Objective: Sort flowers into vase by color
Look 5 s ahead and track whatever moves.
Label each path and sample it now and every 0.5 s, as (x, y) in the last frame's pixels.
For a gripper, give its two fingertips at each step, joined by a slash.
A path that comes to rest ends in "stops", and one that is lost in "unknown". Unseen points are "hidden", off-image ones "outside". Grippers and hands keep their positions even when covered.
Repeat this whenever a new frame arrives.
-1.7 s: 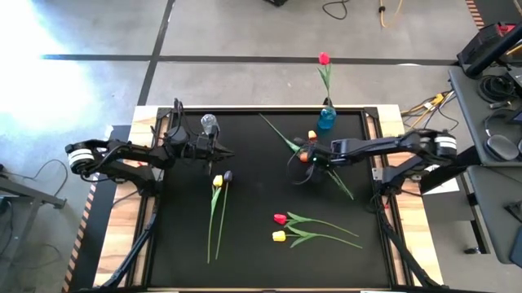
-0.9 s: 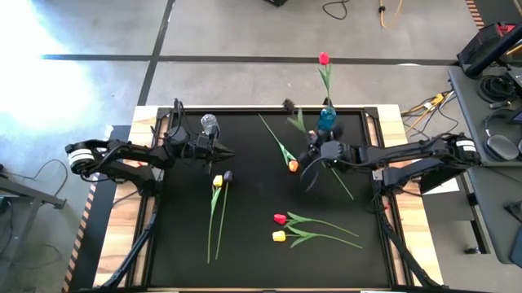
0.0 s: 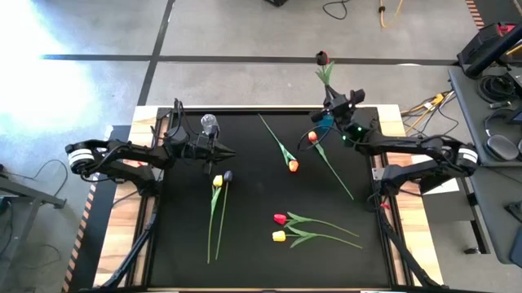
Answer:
right gripper: (328, 85)/(325, 87) (331, 77)/(329, 79) (329, 78)/(326, 80) (332, 80)/(330, 82) (334, 86)/(331, 87) (334, 90)/(331, 92) (335, 92)/(328, 96) (338, 91)/(325, 99) (339, 96)/(325, 105) (335, 129)/(321, 140) (315, 186)/(315, 203)

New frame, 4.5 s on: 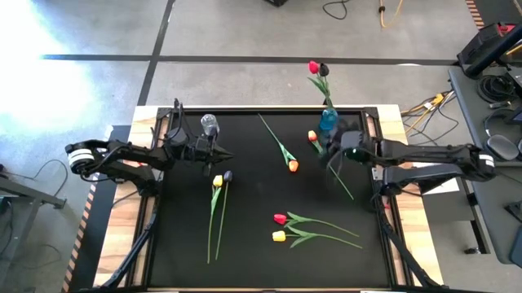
red tulip with curved stem: (306, 221) (306, 221) (304, 216) (301, 210) (317, 176) (344, 124) (336, 111) (329, 99) (325, 91) (327, 92) (332, 94)
right gripper: (337, 125)/(321, 136) (316, 182)/(315, 199) (304, 192)/(304, 204) (292, 198)/(292, 204) (309, 170)/(308, 173) (345, 118)/(341, 121) (337, 107)/(334, 109) (328, 95)/(326, 98) (324, 88)/(322, 90) (328, 86)/(325, 89) (336, 87)/(330, 93)

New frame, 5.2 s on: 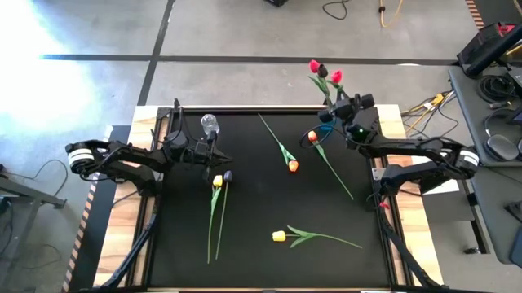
red tulip with curved stem: (335, 95) (334, 98) (333, 100) (331, 103) (328, 107) (325, 112) stops
black tulip with bare stem: (223, 208) (223, 208) (223, 208) (223, 208) (223, 208) (223, 208) (223, 209) (223, 209) (215, 204) (225, 189) (244, 176)
yellow tulip: (213, 208) (213, 208) (213, 208) (213, 208) (213, 208) (213, 208) (213, 208) (213, 207) (201, 202) (193, 197) (193, 195)
left gripper: (233, 160)/(233, 162) (234, 160)/(234, 162) (234, 160)/(234, 162) (234, 160)/(234, 162) (232, 179)/(226, 181) (229, 199)/(217, 199) (228, 197)/(220, 197) (227, 195)/(222, 195) (228, 191)/(225, 192) (240, 179)/(239, 181) (250, 171)/(249, 174)
right gripper: (341, 88)/(331, 96) (342, 89)/(330, 99) (344, 91)/(329, 102) (345, 92)/(328, 105) (339, 111)/(323, 123) (334, 130)/(319, 142) (332, 131)/(318, 144) (330, 132)/(316, 147) (329, 133)/(316, 149) (327, 144)/(314, 159) (305, 162)/(301, 178)

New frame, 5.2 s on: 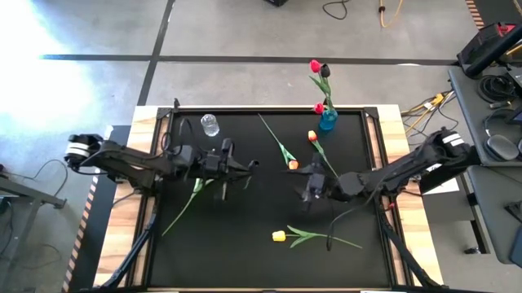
black tulip with bare stem: (251, 173) (259, 173) (259, 174) (268, 164) (321, 128) (340, 103) (338, 90) (338, 88) (339, 87) (338, 87) (334, 89)
left gripper: (252, 170)/(251, 173) (260, 173)/(259, 175) (259, 173)/(259, 175) (263, 160)/(261, 169) (248, 152)/(248, 161) stops
right gripper: (291, 170)/(293, 186) (263, 172)/(263, 186) (258, 175)/(258, 178) (268, 161)/(267, 164) (321, 124)/(319, 126) (343, 93)/(339, 95) (338, 77)/(335, 79) (340, 76)/(336, 78) (341, 75)/(338, 77) (341, 76)/(338, 77) (336, 80)/(332, 81)

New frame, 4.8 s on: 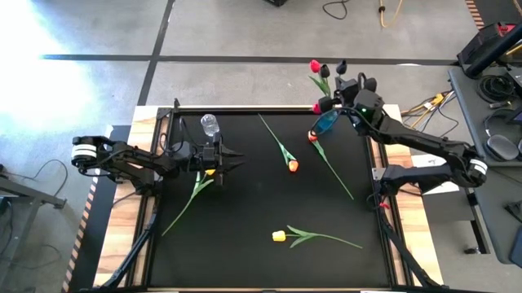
right gripper: (339, 77)/(336, 79) (330, 83)/(327, 85) (335, 84)/(332, 85) (335, 83)/(332, 85) (335, 83)/(332, 85) (339, 82)/(331, 87) (349, 81)/(337, 86) (349, 87)/(340, 93) (347, 85)/(338, 91) (344, 83)/(335, 89) (341, 82)/(333, 88)

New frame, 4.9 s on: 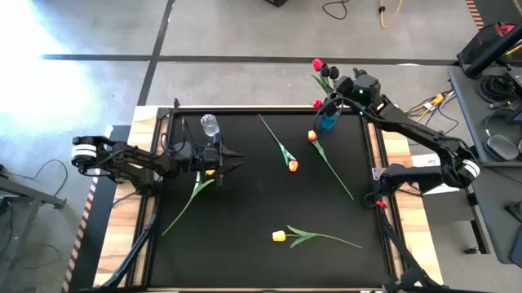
black tulip with leaves: (327, 91) (327, 91) (335, 92) (341, 91) stops
black tulip with bare stem: (333, 92) (332, 93) (332, 95) (334, 95) (337, 95) (340, 98) (341, 98) stops
red tulip: (324, 85) (324, 85) (334, 85) (343, 84) stops
blue glass vase: (329, 120) (329, 120) (337, 120) (341, 121) stops
right gripper: (343, 81)/(333, 88) (337, 84)/(333, 87) (334, 87)/(330, 89) (334, 87)/(331, 90) (338, 88)/(334, 91) (344, 91)/(335, 97) (349, 91)/(338, 98) (354, 89)/(341, 98) (361, 90)/(347, 98) (371, 97)/(356, 100) (354, 116)/(339, 128)

